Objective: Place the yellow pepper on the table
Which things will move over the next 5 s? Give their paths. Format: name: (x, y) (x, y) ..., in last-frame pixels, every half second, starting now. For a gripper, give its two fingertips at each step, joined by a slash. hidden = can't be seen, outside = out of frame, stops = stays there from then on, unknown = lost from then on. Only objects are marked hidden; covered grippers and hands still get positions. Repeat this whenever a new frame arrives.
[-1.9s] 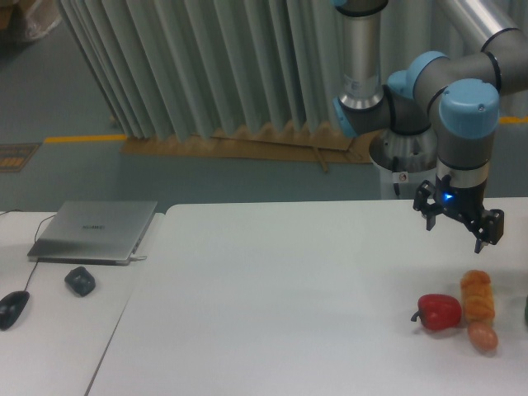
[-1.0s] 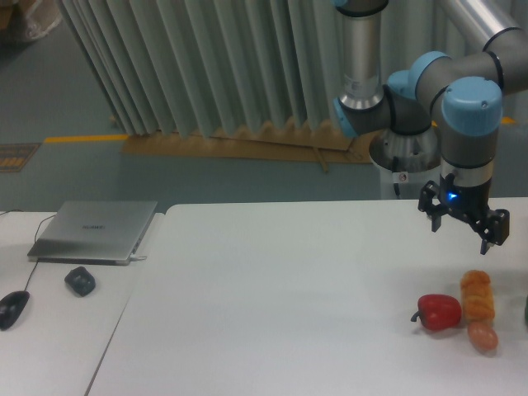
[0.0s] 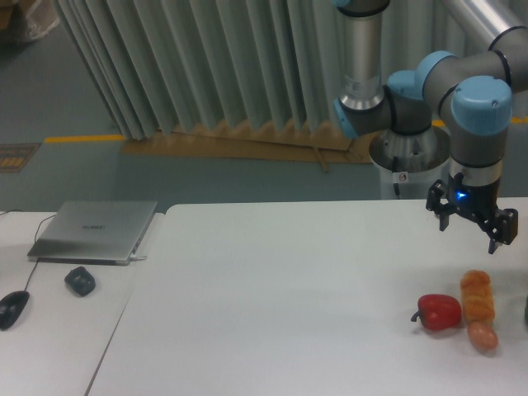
gripper: (504, 245)/(457, 226) (506, 241)/(459, 223) (508, 239)/(460, 221) outside outside outside outside outside outside outside outside

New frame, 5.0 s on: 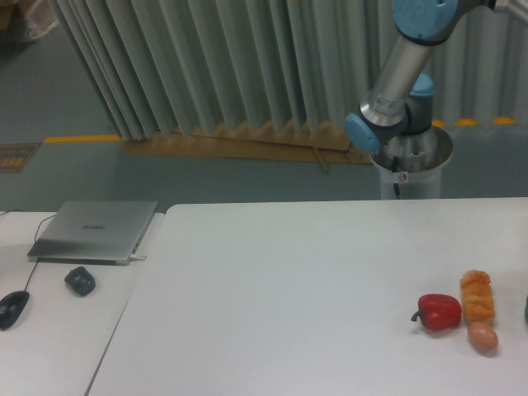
yellow bell pepper: hidden hidden hidden hidden (526, 219) (498, 266) (485, 296) (431, 280) (400, 271) (397, 271) (390, 267)
gripper: outside outside outside outside outside (520, 262)/(505, 251) (517, 292)/(501, 283) (440, 269)/(429, 260) (418, 270)/(407, 260) (430, 276)/(404, 250) (433, 276)/(403, 247)

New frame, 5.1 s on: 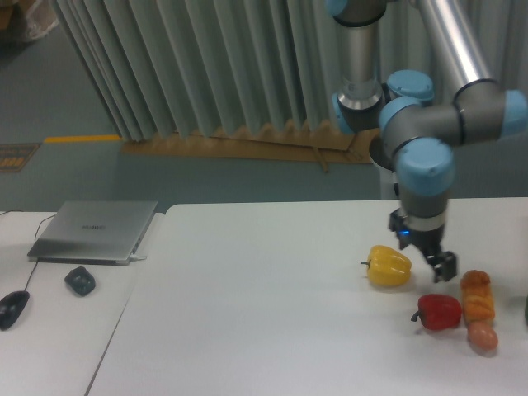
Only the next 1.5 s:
gripper: (441, 276)/(409, 247) outside/(512, 241) outside/(480, 241) (519, 267)/(471, 249)

